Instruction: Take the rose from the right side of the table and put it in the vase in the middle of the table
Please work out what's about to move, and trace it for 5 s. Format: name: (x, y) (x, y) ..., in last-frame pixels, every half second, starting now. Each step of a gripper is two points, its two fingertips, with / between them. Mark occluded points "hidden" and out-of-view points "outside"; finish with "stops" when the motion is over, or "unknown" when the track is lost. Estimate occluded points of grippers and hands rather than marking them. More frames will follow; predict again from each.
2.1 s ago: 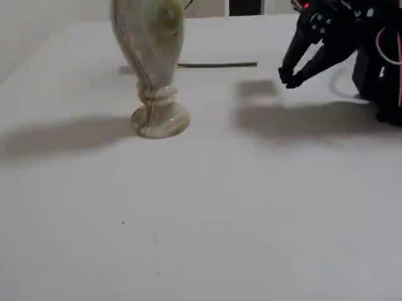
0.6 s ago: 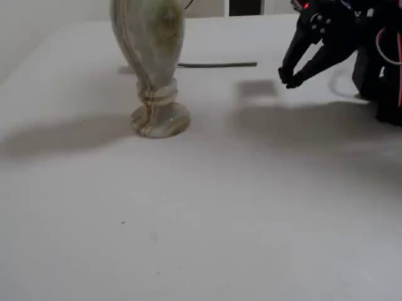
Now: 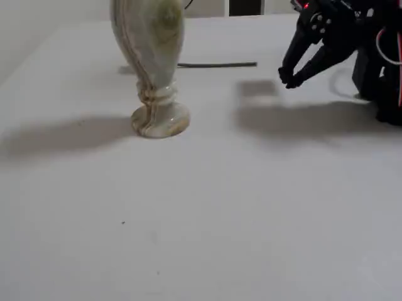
rose with green stem: (195, 64) (195, 64) (195, 64) (195, 64) (195, 64) (195, 64) (194, 64) (193, 59) (192, 47) hidden hidden
black robot gripper: (283, 80)/(289, 87) (283, 80)/(289, 87) (252, 56)/(255, 65) (190, 32)/(205, 42) (158, 48)/(178, 57) (158, 56)/(172, 64) (161, 62)/(170, 68) (165, 60)/(169, 65) (165, 48)/(170, 53) outside outside

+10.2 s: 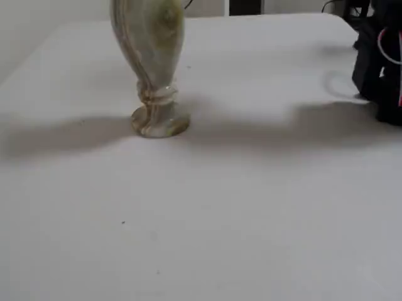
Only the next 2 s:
black robot gripper: outside (278, 37)/(281, 43) (281, 75)/(286, 81) stops

